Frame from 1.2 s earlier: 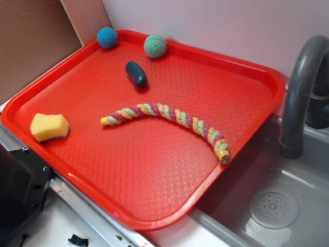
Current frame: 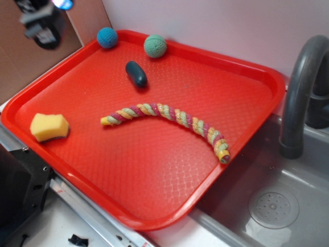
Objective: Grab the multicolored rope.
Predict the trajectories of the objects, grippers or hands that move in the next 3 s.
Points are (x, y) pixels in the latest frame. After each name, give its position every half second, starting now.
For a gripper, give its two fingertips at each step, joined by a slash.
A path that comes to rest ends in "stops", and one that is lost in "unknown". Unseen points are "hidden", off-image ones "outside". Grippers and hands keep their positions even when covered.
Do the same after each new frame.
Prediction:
multicolored twisted rope: (173, 115) (173, 115) (173, 115) (173, 115) (173, 113) (170, 104) (157, 87)
robot's right gripper: (86, 18)/(80, 45) (147, 46)/(134, 76) (164, 83)/(151, 110) (173, 110)/(161, 136) (176, 115)/(168, 134) (170, 124)/(165, 135) (116, 63)/(120, 72)

